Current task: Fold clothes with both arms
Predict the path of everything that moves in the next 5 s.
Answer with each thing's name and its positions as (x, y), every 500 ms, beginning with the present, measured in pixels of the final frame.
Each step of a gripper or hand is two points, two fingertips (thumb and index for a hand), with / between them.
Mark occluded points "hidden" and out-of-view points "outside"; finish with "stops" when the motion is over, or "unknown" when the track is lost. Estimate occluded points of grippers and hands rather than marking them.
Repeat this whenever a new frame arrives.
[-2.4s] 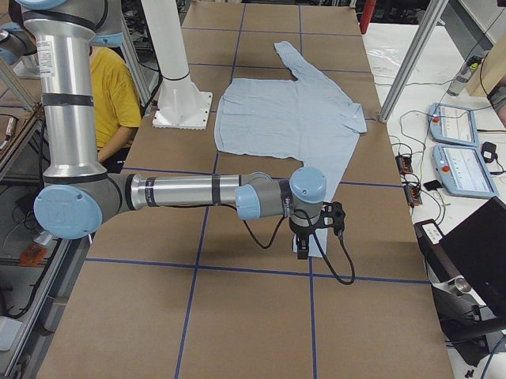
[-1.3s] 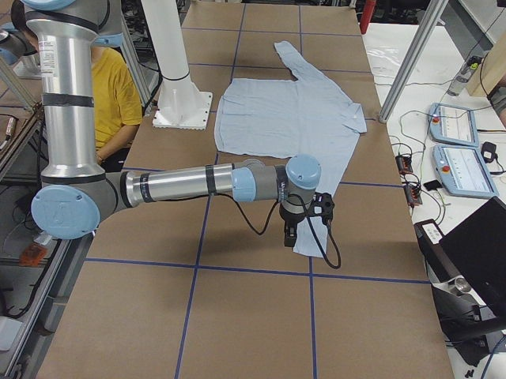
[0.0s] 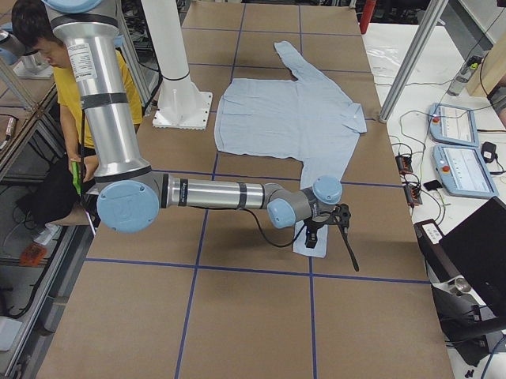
light blue shirt: (296, 129) (296, 129) (296, 129) (296, 129) (296, 129) (296, 128) (295, 127) (295, 126) (294, 123) (292, 119) (290, 116)
green-handled grabber stick: (83, 197) (81, 195) (80, 192) (78, 190) stops
hand on the left: (77, 163)/(74, 174) (75, 158)/(71, 168) (73, 153)/(69, 162) (71, 148)/(67, 156) (72, 147)/(68, 156) stops
hand on the right: (80, 162)/(82, 181) (75, 157)/(80, 175) (70, 152)/(77, 169) (65, 147)/(75, 163) (65, 145)/(76, 162) (66, 145)/(77, 161) (65, 147)/(76, 161) stops
robot's right gripper: (308, 221)/(308, 243) (315, 227)/(314, 249) (320, 229)/(318, 250) (324, 233)/(322, 254) (322, 237)/(320, 256) (320, 243)/(318, 256) (319, 246)/(319, 247) (324, 212)/(324, 212) (324, 158)/(323, 158) (330, 113)/(330, 113) (322, 92)/(322, 93)

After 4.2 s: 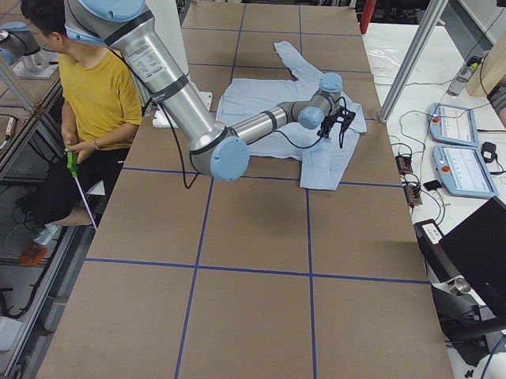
hand on the right: (66, 149)/(75, 163) (66, 149)/(76, 163) (67, 149)/(77, 163) (67, 150)/(77, 163) (66, 134)/(72, 144) (64, 107)/(64, 113) (62, 81)/(55, 82) (68, 61)/(56, 58) (74, 45)/(59, 39) stops
robot's left gripper: outside outside outside outside outside (289, 7)/(287, 11) (290, 20)/(288, 25) (287, 31)/(286, 36) (286, 37)/(284, 41) stops
robot's right gripper: (326, 138)/(326, 138) (328, 100)/(327, 100) (319, 89)/(319, 90) (316, 85)/(313, 88) (314, 59)/(304, 71) (316, 66)/(306, 81) (316, 74)/(308, 90) (315, 77)/(308, 93) (315, 82)/(307, 97) (315, 85)/(307, 101) (314, 87)/(307, 103)

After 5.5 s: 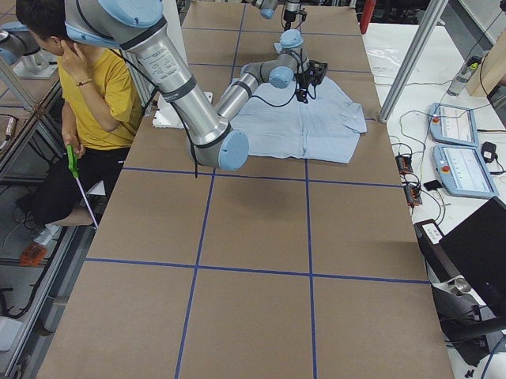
green-handled grabber stick: (80, 185) (79, 185) (80, 185) (82, 187) (85, 189) (86, 186) (87, 179) (87, 172) stops
hand on the left: (74, 147)/(73, 157) (74, 147)/(72, 157) (73, 147)/(71, 158) (70, 149)/(67, 160) (66, 151)/(63, 162) (64, 148)/(60, 159) (63, 142)/(58, 152) (62, 136)/(55, 146) (65, 133)/(59, 141) (57, 93)/(51, 94) (47, 58)/(43, 52)
hand on the right: (75, 44)/(61, 40) (55, 55)/(44, 54) (43, 73)/(35, 75) (51, 106)/(46, 111) (58, 139)/(57, 148) (60, 151)/(60, 162) (57, 143)/(56, 154) (55, 135)/(52, 146) (52, 137)/(51, 150) stops
robot's left gripper: (285, 41)/(284, 44) (285, 42)/(284, 43) (284, 43)/(284, 43) (285, 42)/(285, 42) (288, 40)/(288, 40) (295, 50)/(295, 50) (302, 67)/(302, 67) (314, 93)/(314, 93) (313, 105)/(315, 105) (305, 97)/(312, 96) (296, 76)/(297, 75)
robot's right gripper: (314, 87)/(307, 103) (314, 89)/(306, 105) (313, 90)/(306, 106) (313, 91)/(305, 106) (313, 96)/(305, 111) (312, 109)/(305, 125) (319, 131)/(313, 148) (317, 140)/(311, 157) (315, 144)/(309, 161) (311, 135)/(305, 152) (280, 117)/(271, 132)

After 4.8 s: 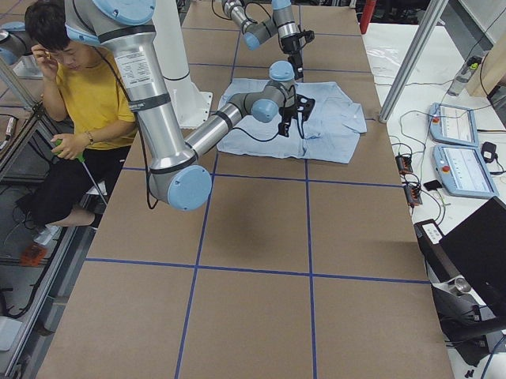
hand on the left: (46, 54)/(42, 48) (49, 63)/(44, 57) (54, 83)/(49, 78) (63, 125)/(61, 128) (65, 142)/(64, 149) (62, 144)/(62, 151) (63, 146)/(61, 154) (69, 148)/(63, 158) (72, 149)/(66, 159) (70, 149)/(62, 159) (69, 149)/(60, 159)
hand on the right: (53, 138)/(52, 151) (53, 138)/(53, 151) (56, 139)/(54, 152) (62, 141)/(57, 154) (63, 143)/(58, 156) (62, 143)/(57, 156) (62, 145)/(57, 158) (62, 148)/(58, 166) (63, 150)/(64, 169) (60, 151)/(58, 168) (58, 151)/(56, 167)
robot's left gripper: (298, 82)/(302, 80) (293, 70)/(292, 72) (293, 68)/(291, 72) (292, 69)/(291, 73) (292, 70)/(291, 74) (293, 70)/(291, 74) (293, 70)/(292, 74) (293, 70)/(292, 74) (290, 70)/(290, 74) (268, 70)/(268, 75) (247, 74)/(249, 81)
robot's right gripper: (296, 121)/(289, 137) (263, 120)/(252, 135) (243, 134)/(233, 146) (237, 141)/(228, 152) (234, 142)/(226, 152) (231, 144)/(224, 153) (228, 147)/(225, 150) (225, 148)/(224, 149) (224, 146)/(224, 146) stops

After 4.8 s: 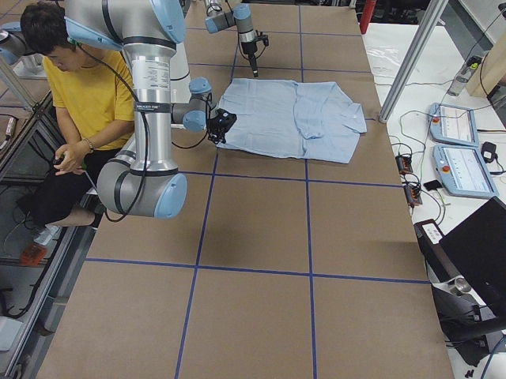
light blue shirt: (289, 119) (289, 119) (289, 119) (289, 119) (289, 119) (293, 118) (300, 116) (309, 117) (318, 119) stops
robot's left gripper: (254, 72)/(256, 78) (240, 77)/(242, 84) (235, 81)/(237, 86) (235, 83)/(236, 85) (236, 83)/(236, 83) (235, 74)/(235, 74) (252, 59)/(252, 59) (286, 55)/(286, 55) (301, 51)/(301, 51) (313, 63)/(313, 63) (326, 69)/(326, 69)
robot's right gripper: (224, 143)/(224, 143) (224, 142)/(224, 142) (224, 141)/(224, 141) (224, 141)/(224, 141) (225, 140)/(225, 140) (232, 132)/(232, 132) (251, 121)/(251, 121) (273, 122)/(273, 122) (298, 127)/(298, 127) (316, 132)/(316, 132) (327, 142)/(327, 142)

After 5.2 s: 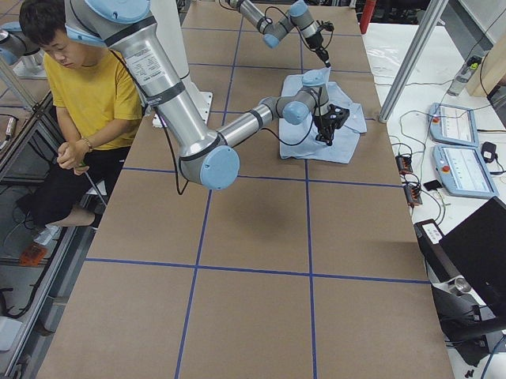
robot's left gripper: (329, 68)/(329, 68) (336, 71)/(336, 71) (337, 75)/(337, 75) (336, 76)/(336, 76) (335, 76)/(335, 76) (335, 76)/(335, 77) (331, 71)/(333, 75) stops
robot's right gripper: (330, 145)/(330, 145) (335, 151)/(335, 151) (337, 156)/(337, 156) (339, 156)/(339, 156) (340, 158)/(340, 159) (343, 156)/(340, 161) (334, 142)/(325, 156) (310, 135)/(299, 150) (299, 140)/(288, 155) (294, 144)/(283, 159) (293, 147)/(283, 160)

